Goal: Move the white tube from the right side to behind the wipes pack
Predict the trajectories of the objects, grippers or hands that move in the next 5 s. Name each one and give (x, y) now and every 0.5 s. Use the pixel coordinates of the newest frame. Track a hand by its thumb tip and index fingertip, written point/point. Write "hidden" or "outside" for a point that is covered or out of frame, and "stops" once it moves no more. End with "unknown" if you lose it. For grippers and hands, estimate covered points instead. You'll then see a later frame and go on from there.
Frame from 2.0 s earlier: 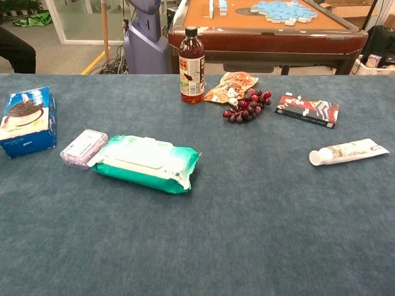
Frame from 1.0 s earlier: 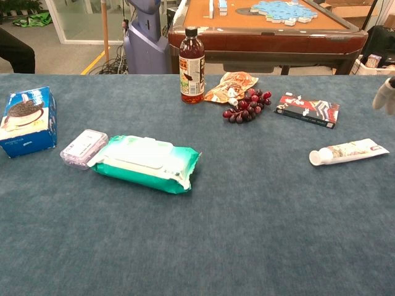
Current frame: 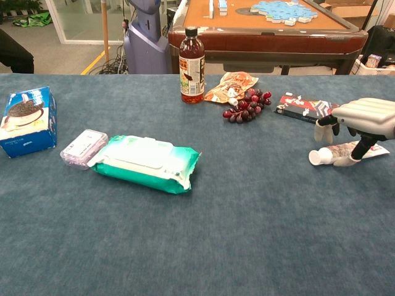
white tube: (349, 152) (349, 152) (345, 155) (314, 147) (279, 121) (244, 122) (223, 126) (217, 127) (216, 125) (216, 119) (216, 113)
left hand: outside outside outside outside (0, 120)/(38, 73) (48, 149)/(110, 102) (83, 165)/(148, 121) (104, 171)/(168, 129) (111, 175)/(173, 133) (106, 179)/(170, 137) (107, 181)/(169, 140)
right hand: (334, 164)/(318, 141) (330, 160)/(322, 145) (321, 158)/(317, 145) (291, 150)/(285, 136) (258, 133)/(246, 122) (223, 133)/(211, 123) (202, 137)/(188, 126) (195, 138)/(182, 127) (192, 138)/(179, 127) (190, 138)/(179, 127) (188, 135)/(179, 124)

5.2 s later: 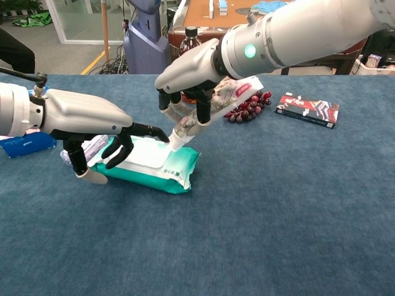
white tube: (215, 111) (213, 107) (210, 103) (209, 100) (207, 96) (200, 95) (206, 92) (226, 87) (222, 105) (208, 123) (199, 134)
left hand: (107, 181)/(169, 141) (109, 181)/(170, 142) (110, 181)/(171, 141) (109, 182)/(170, 144) (108, 183)/(161, 155) (110, 181)/(154, 159) (95, 175)/(141, 150) (66, 168)/(127, 128) (48, 158)/(109, 115) (41, 154)/(102, 110) (27, 134)/(79, 89)
right hand: (188, 134)/(179, 123) (187, 130)/(180, 120) (187, 128)/(180, 117) (184, 125)/(178, 114) (177, 120)/(170, 109) (168, 118)/(161, 106) (174, 110)/(168, 97) (195, 97)/(193, 85) (194, 112)/(192, 100) (196, 117)/(182, 90) (240, 100)/(214, 54)

